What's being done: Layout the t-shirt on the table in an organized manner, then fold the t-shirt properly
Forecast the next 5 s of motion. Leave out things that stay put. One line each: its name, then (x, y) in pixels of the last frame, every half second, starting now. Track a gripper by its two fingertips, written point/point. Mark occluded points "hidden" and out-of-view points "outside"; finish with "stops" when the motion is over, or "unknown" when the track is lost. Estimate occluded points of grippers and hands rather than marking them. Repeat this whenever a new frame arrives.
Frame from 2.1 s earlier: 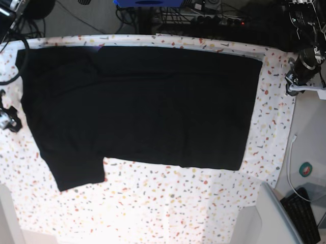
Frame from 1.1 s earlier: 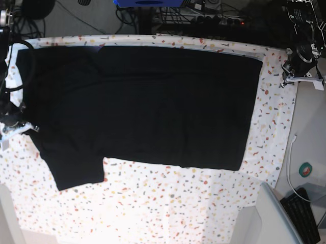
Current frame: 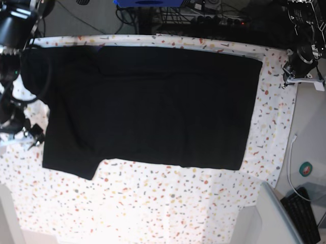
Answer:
black t-shirt: (142, 107) (142, 107) (142, 107) (142, 106) (142, 105) (142, 104) (141, 102) stops
robot's left gripper: (289, 82)/(289, 82) (289, 82)/(289, 82) (289, 82)/(289, 82) (290, 95)/(284, 100) (256, 128)/(233, 141) (241, 125)/(241, 125) (242, 114)/(241, 114) (246, 100)/(245, 101) (272, 106)/(250, 122) (260, 127)/(236, 137) (247, 134)/(226, 140)
robot's right gripper: (39, 143)/(29, 131) (44, 146)/(32, 136) (56, 148)/(49, 143) (42, 149)/(41, 149) (42, 154)/(42, 154) (43, 150)/(43, 150) (43, 150)/(43, 150) (44, 148)/(43, 147) (44, 148)/(43, 147) (54, 150)/(54, 149) (54, 150)/(53, 149)

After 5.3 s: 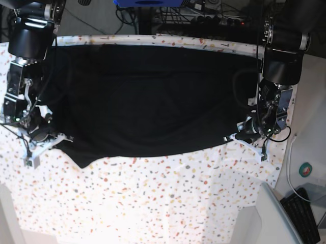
black t-shirt: (143, 100) (142, 106) (138, 108) (137, 111) (138, 109) (137, 102) (136, 95) (136, 90) (137, 87) (137, 84) (138, 82)
robot's left gripper: (240, 138)/(239, 138) (242, 168)/(241, 168) (238, 176)/(237, 176) (236, 175)/(235, 176) (240, 163)/(239, 163) (252, 152)/(251, 153) (248, 130)/(247, 130) (257, 111)/(256, 111) (253, 100)/(252, 100) (257, 101)/(256, 101) (251, 90)/(250, 90)
robot's right gripper: (54, 148)/(54, 148) (43, 154)/(42, 154) (46, 164)/(46, 164) (50, 174)/(50, 174) (50, 162)/(50, 163) (49, 156)/(49, 156) (42, 141)/(42, 141) (37, 126)/(37, 126) (39, 114)/(39, 114) (39, 116)/(39, 116) (40, 104)/(40, 104)

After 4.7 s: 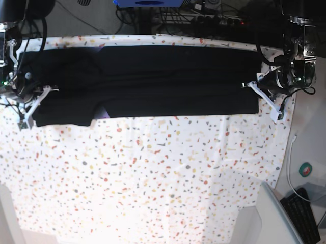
black t-shirt: (138, 83) (138, 81) (138, 81) (138, 81) (138, 81) (138, 81) (139, 81) (139, 81) (139, 83) (137, 90) (137, 90)
robot's left gripper: (256, 94)/(255, 94) (252, 91)/(251, 91) (273, 102)/(262, 105) (267, 95)/(266, 95) (266, 95)/(266, 95) (269, 92)/(269, 92) (245, 102)/(245, 102) (238, 97)/(237, 97) (236, 106)/(236, 106) (258, 111)/(258, 111) (265, 81)/(241, 80)
robot's right gripper: (40, 106)/(39, 106) (36, 100)/(33, 99) (37, 134)/(22, 129) (36, 128)/(34, 127) (33, 123)/(32, 123) (43, 108)/(42, 108) (53, 105)/(53, 105) (42, 100)/(42, 100) (43, 98)/(42, 98) (33, 113)/(32, 113) (35, 105)/(34, 105)

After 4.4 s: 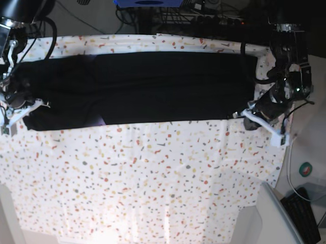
black t-shirt: (137, 89) (137, 90) (138, 91) (139, 91) (141, 91) (134, 91) (128, 91) stops
robot's left gripper: (248, 126)/(248, 126) (268, 82)/(243, 80) (247, 90)/(226, 91) (254, 100)/(252, 100) (235, 93)/(233, 92) (179, 104)/(176, 103) (163, 97)/(161, 96) (163, 97)/(161, 96) (166, 105)/(156, 98) (135, 106)/(119, 89) (180, 95)/(180, 95)
robot's right gripper: (31, 115)/(31, 115) (35, 106)/(35, 105) (35, 106)/(34, 106) (35, 106)/(34, 105) (35, 106)/(34, 106) (35, 107)/(35, 106) (35, 107)/(34, 107) (35, 109)/(34, 109) (35, 109)/(34, 109) (35, 109)/(34, 109) (38, 114)/(38, 114)

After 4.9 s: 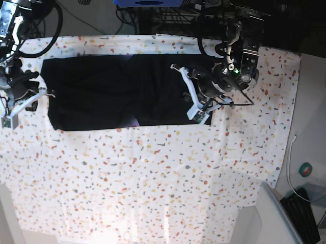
black t-shirt: (128, 91) (126, 98) (124, 105) (123, 110) (126, 110) (129, 110) (128, 111) (128, 112) (126, 116) (132, 119) (139, 119)
robot's left gripper: (179, 97)/(179, 97) (178, 100)/(178, 100) (177, 115)/(177, 115) (184, 116)/(184, 116) (226, 142)/(226, 142) (251, 110)/(239, 111) (221, 112)/(221, 112) (217, 114)/(217, 114) (187, 112)/(187, 112) (177, 112)/(177, 112) (177, 112)/(177, 112)
robot's right gripper: (33, 113)/(32, 112) (59, 106)/(59, 106) (45, 122)/(45, 122) (50, 116)/(49, 116) (41, 137)/(35, 133) (58, 110)/(46, 104) (65, 113)/(53, 107) (71, 110)/(68, 108) (68, 123)/(67, 123) (100, 130)/(99, 130) (130, 128)/(128, 128)

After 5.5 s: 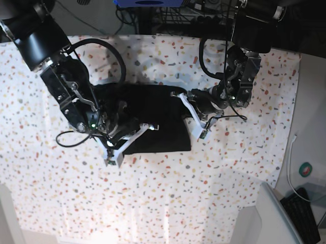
black t-shirt: (143, 119) (146, 120) (147, 121) (148, 122) (147, 121) (147, 121) (148, 121) (148, 121) (148, 123) stops
robot's left gripper: (177, 112)/(177, 112) (178, 112)/(178, 112) (178, 112)/(178, 112) (178, 112)/(178, 112) (198, 105)/(198, 105) (271, 106)/(271, 106) (282, 106)/(282, 106) (299, 102)/(299, 102) (278, 102)/(278, 102) (293, 102)/(293, 102) (292, 99)/(292, 99)
robot's right gripper: (133, 134)/(131, 133) (157, 135)/(155, 136) (150, 131)/(148, 131) (156, 137)/(154, 137) (168, 137)/(145, 139) (184, 131)/(160, 136) (192, 135)/(176, 140) (118, 142)/(118, 142) (164, 161)/(163, 161) (193, 104)/(174, 109) (190, 97)/(173, 104)

